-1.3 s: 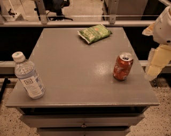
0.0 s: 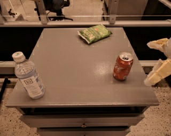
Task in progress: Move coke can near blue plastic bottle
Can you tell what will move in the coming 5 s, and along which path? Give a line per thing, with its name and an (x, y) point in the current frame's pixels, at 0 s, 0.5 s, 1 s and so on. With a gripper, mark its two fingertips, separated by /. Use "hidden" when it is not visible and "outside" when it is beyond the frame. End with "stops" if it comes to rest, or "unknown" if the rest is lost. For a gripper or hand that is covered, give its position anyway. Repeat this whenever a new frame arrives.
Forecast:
red coke can: (123, 66) (123, 66) (122, 66) (121, 67) (126, 58) (134, 47) (134, 46) (118, 54) (100, 58) (94, 59) (79, 64)
robot gripper: (146, 83)/(148, 44) (134, 83)/(138, 48) (121, 82)/(129, 51) (112, 78)/(120, 56) (117, 63)/(125, 48) (123, 52)/(133, 37) (124, 50)/(133, 36) (108, 58)/(117, 44) (91, 62)/(99, 49) (85, 64)/(93, 50) (69, 69)/(77, 54)

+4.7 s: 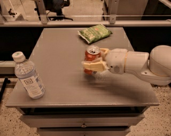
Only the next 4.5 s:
red coke can: (92, 60) (74, 66) (57, 70) (51, 72) (50, 75) (52, 79) (54, 82) stops
robot gripper: (83, 65)/(91, 51) (63, 71)/(72, 55) (46, 76)/(55, 58) (40, 79)/(49, 60) (38, 82)/(48, 62) (39, 87)/(49, 64) (39, 91)/(50, 65) (44, 100)/(60, 58) (54, 96)/(70, 53) (72, 86)/(86, 44)

